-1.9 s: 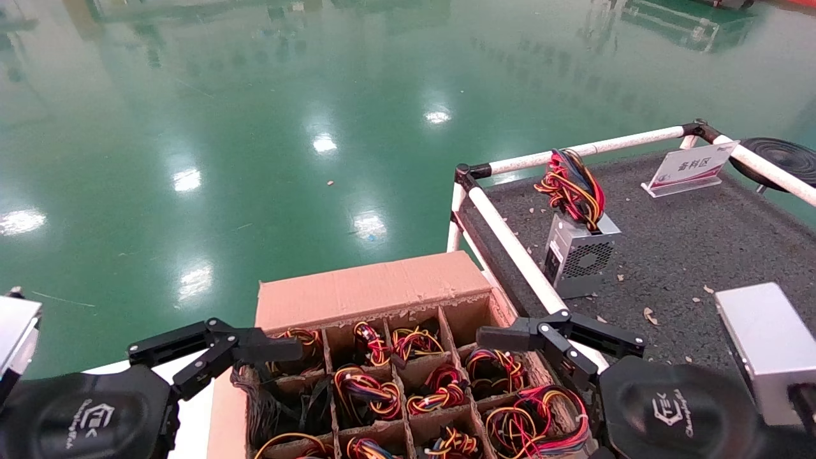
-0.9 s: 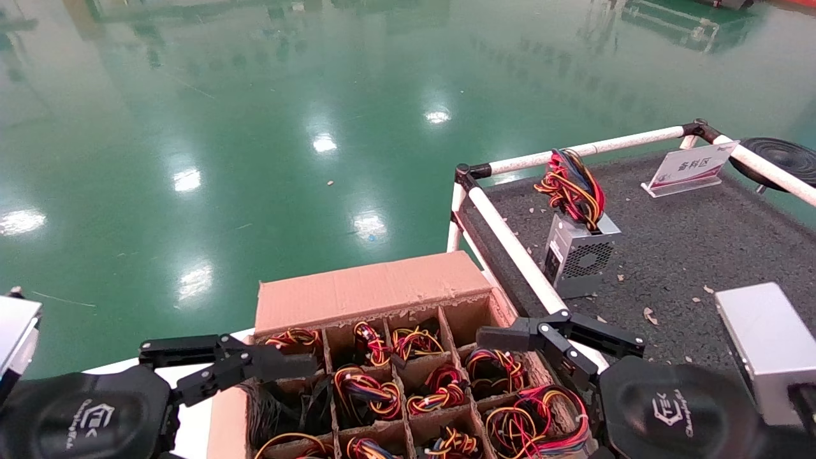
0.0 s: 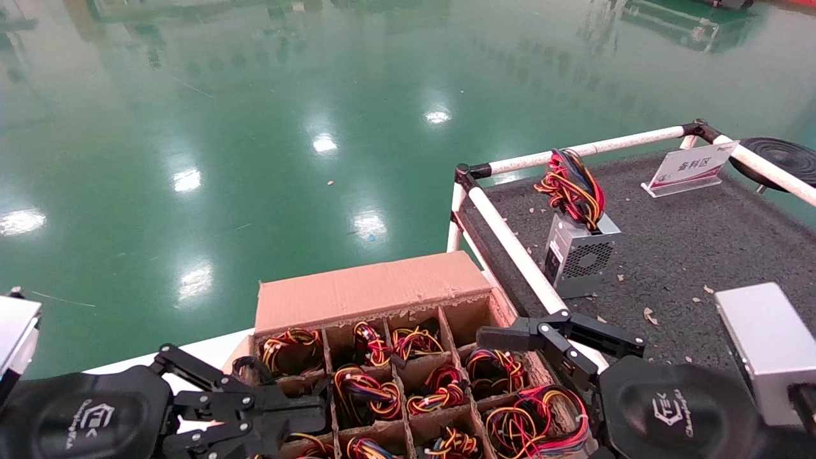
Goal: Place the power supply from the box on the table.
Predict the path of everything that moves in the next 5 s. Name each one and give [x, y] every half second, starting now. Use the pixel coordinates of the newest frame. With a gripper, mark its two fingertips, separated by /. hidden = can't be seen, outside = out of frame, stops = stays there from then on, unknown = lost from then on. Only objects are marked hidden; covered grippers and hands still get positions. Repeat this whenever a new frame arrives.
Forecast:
grey power supply with coloured cables: [493, 379] [493, 379] [493, 379] [493, 379] [493, 379] [493, 379] [493, 379] [491, 377] [489, 329] [519, 223] [626, 189]
left gripper: [326, 409]/[326, 419] [326, 409]/[326, 419] [324, 383]/[323, 451] [310, 359]/[303, 458] [302, 350]/[295, 458] stops
right gripper: [478, 337]/[482, 458] [479, 340]/[482, 458] [496, 367]/[482, 456] [500, 346]/[479, 417] [491, 332]/[466, 391] [489, 337]/[467, 382] [481, 356]/[472, 374] [476, 353]/[472, 363] [480, 274]/[476, 284] [539, 132]/[534, 141] [669, 88]/[664, 97]

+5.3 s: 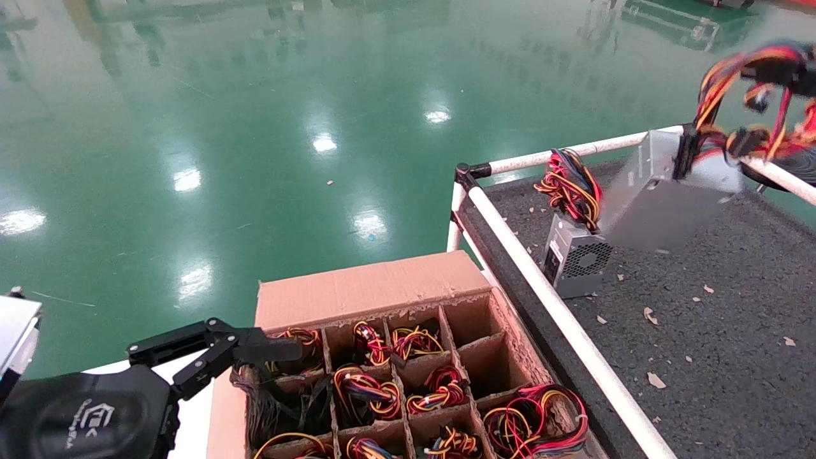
grey power supply with coloured cables: [691, 168] [681, 210] [685, 239] [669, 261] [649, 284] [624, 287] [614, 282] [616, 282] [621, 285] [625, 289] [627, 291]
right gripper: [747, 62]/[742, 71] [738, 122]/[733, 130] [731, 157]/[726, 164] [714, 188]/[709, 195] [686, 219]/[681, 225] [654, 231]/[649, 237] [633, 226]/[628, 233] [635, 229]/[630, 236] [629, 211]/[608, 225] [623, 193]/[585, 215] [596, 197]/[557, 232]

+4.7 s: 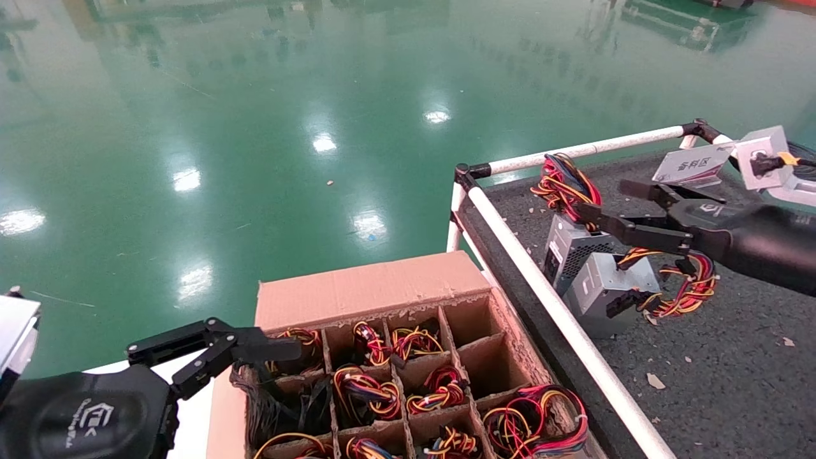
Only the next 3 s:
right gripper: [621, 186]/[576, 210] [579, 203]/[544, 247] [539, 236]/[513, 304] [497, 301]/[489, 409] [479, 335]/[482, 458] stops

